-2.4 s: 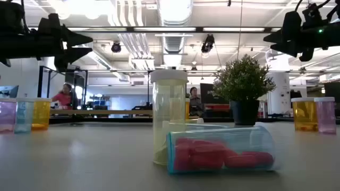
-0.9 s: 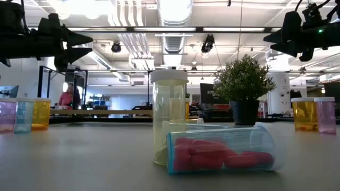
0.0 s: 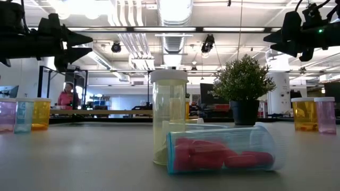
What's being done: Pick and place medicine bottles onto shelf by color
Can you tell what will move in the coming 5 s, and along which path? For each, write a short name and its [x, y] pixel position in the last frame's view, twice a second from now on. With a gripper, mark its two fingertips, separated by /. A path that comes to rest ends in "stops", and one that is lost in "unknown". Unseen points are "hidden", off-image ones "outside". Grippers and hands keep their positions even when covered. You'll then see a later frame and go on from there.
robot's left gripper: [94, 56]/[95, 47] [94, 56]/[95, 47] [94, 56]/[95, 47] [94, 56]/[95, 47] [94, 56]/[95, 47] [94, 54]/[95, 46] [96, 44]/[96, 34] [108, 44]/[111, 35] [120, 57]/[126, 49] [111, 68]/[121, 60] [95, 76]/[109, 74]

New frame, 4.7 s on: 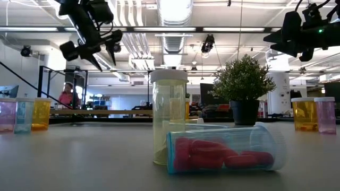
amber pill bottle: [40, 114] [40, 114] [40, 114] [40, 114] [40, 114] [40, 114] [40, 114] [41, 111] [46, 106] [69, 100] [92, 93]
robot's left gripper: [102, 70]/[113, 65] [90, 79]/[105, 78] [61, 76]/[78, 78] [46, 79]/[66, 82] [30, 93]/[63, 96] [21, 104]/[54, 106] [22, 106]/[51, 108] [29, 107]/[47, 108] [40, 96]/[56, 97] [64, 87]/[77, 88] [87, 88]/[99, 89]

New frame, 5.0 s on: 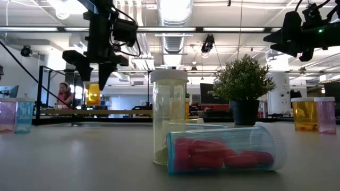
amber pill bottle: [92, 93] [100, 97] [96, 98] [92, 99] stops
robot's left gripper: [87, 88]/[99, 89] [93, 92]/[106, 93] [88, 93]/[100, 94] [85, 94]/[94, 95] [86, 96]/[94, 96] [85, 96]/[93, 97] [84, 97]/[93, 97] [83, 97]/[94, 97] [86, 90]/[101, 89] [85, 79]/[105, 79] [74, 67]/[99, 71]

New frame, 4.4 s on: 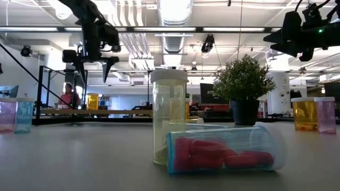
pink pill bottle: [6, 116] [6, 116] [6, 116] [6, 116] [6, 116] [7, 116] [7, 116] [15, 113] [37, 106] [68, 101] [99, 94]
robot's left gripper: [85, 81]/[103, 81] [79, 70]/[103, 72] [38, 63]/[71, 70] outside/[30, 87] outside/[30, 102] outside/[22, 107] outside/[13, 107] [5, 102]/[20, 103] [29, 96]/[41, 98] [64, 93]/[72, 94] [95, 89]/[102, 90]

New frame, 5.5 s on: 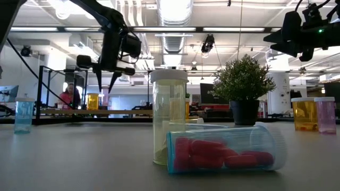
pink pill bottle: [105, 97] [105, 98] [109, 101] stops
robot's left gripper: [100, 91]/[106, 92] [101, 93]/[107, 93] [105, 96]/[111, 96] [107, 98]/[112, 98] [108, 97]/[114, 97] [106, 95]/[118, 95] [107, 74]/[122, 72] [83, 66]/[103, 69] [61, 65]/[84, 70] [19, 76]/[52, 82] [3, 101]/[41, 106]

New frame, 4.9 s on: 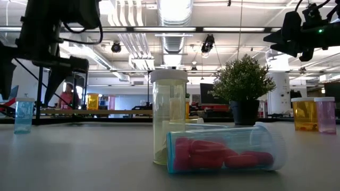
blue pill bottle: [24, 116] [28, 115] [44, 112] [79, 104] [113, 97] [126, 101] stops
robot's left gripper: [4, 98]/[42, 102] [16, 109]/[39, 111] [33, 105]/[46, 105] [78, 91]/[87, 91] [113, 93]/[119, 93] [123, 99]/[129, 99] [121, 99]/[126, 100] [122, 100]/[126, 100] [121, 100]/[127, 100] [123, 96]/[132, 95] [129, 72]/[139, 70]

